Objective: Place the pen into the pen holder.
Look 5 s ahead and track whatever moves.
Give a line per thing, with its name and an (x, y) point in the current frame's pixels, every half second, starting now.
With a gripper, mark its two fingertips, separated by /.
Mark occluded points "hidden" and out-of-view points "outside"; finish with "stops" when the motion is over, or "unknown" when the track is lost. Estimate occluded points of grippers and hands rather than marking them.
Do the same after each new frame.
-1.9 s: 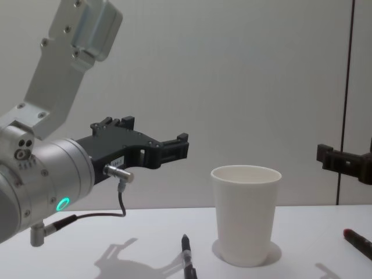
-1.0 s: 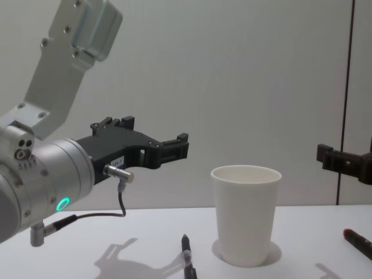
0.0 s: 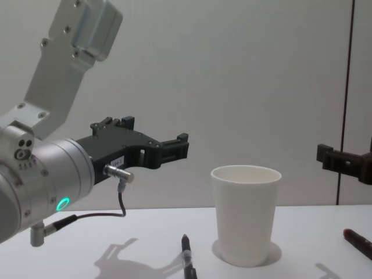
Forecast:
right gripper: (323, 152)/(371, 143) (323, 152)/(371, 143) (324, 152)/(371, 143) (335, 152)/(371, 144) (359, 156)/(371, 149) (355, 187)/(371, 181) (341, 224)/(371, 219) (331, 239)/(371, 232) (330, 244)/(371, 236) (331, 245)/(371, 237) (334, 245)/(371, 237)

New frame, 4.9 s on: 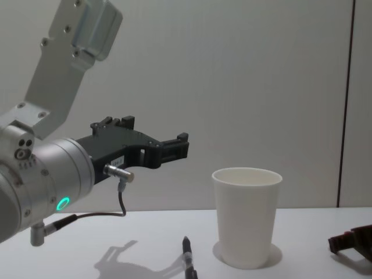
black marker with red ends: (371, 252) (371, 252) (371, 253) (371, 253) (371, 254) (370, 255) (369, 254) (361, 214) (348, 153) (342, 102) (317, 90)
right gripper: (333, 245)/(371, 237) (335, 245)/(371, 238) (338, 244)/(369, 238) (340, 244)/(365, 239) (342, 244)/(362, 239) (344, 244)/(358, 239) (344, 242)/(355, 237) (332, 199)/(344, 195) (319, 137)/(331, 133) (314, 80)/(326, 76) (287, 66)/(301, 61)

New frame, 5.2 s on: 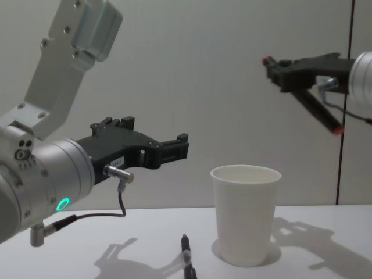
black marker with red ends: (303, 95) (255, 85) (226, 56) (235, 69) (238, 87) (234, 105) (230, 122) (234, 136) (242, 138) (242, 157) (239, 187)
right gripper: (271, 72)/(285, 66) (222, 60)/(235, 54) (192, 25)/(207, 19) (204, 37)/(219, 31) (213, 54)/(228, 48) (209, 72)/(224, 67) (206, 90)/(220, 85) (210, 103)/(224, 97) (217, 104)/(231, 99) (216, 106)/(239, 98) (209, 108)/(248, 97)

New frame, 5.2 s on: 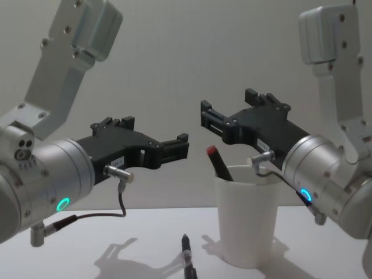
left gripper: (129, 122)/(184, 141) (129, 122)/(184, 141) (129, 122)/(184, 141) (129, 122)/(184, 141) (129, 122)/(184, 141) (129, 122)/(184, 141) (128, 127)/(184, 144) (128, 149)/(186, 162) (131, 178)/(189, 190) (137, 204)/(196, 218) (143, 225)/(202, 241)
right gripper: (206, 109)/(251, 96) (219, 105)/(270, 90) (281, 92)/(331, 73) (311, 84)/(360, 65) (319, 103)/(369, 88) (322, 141)/(371, 130) (323, 152)/(371, 142) stops

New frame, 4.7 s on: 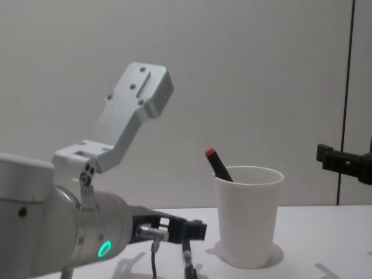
black ballpoint pen: (189, 267) (189, 267) (189, 267) (189, 267) (189, 267) (188, 267) (187, 268) (185, 268) (183, 268) (182, 267) (180, 267)
left gripper: (140, 212)/(199, 228) (145, 233)/(203, 250) (148, 251)/(207, 269) (148, 252)/(207, 270) (149, 252)/(207, 270) (152, 253)/(205, 270) (154, 254)/(203, 270) (157, 255)/(201, 268) (159, 255)/(198, 268) (162, 256)/(196, 267) (164, 257)/(193, 266)

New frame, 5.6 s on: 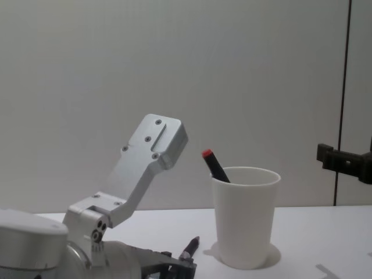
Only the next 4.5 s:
black ballpoint pen: (177, 266) (176, 265) (175, 265) (168, 249) (156, 224) (138, 171) (121, 84) hidden hidden hidden
left gripper: (167, 258)/(189, 266) (168, 259)/(187, 266) (169, 259)/(185, 266) (161, 245)/(176, 251) (148, 220)/(163, 226) (128, 169)/(144, 174) (109, 82)/(125, 85) (107, 0)/(122, 0) outside outside
right gripper: (323, 152)/(371, 143) (323, 152)/(371, 143) (323, 152)/(371, 143) (323, 152)/(371, 143) (323, 152)/(371, 143) (323, 152)/(371, 143) (323, 152)/(371, 143) (321, 145)/(371, 139) (306, 109)/(350, 119) (288, 61)/(329, 89)

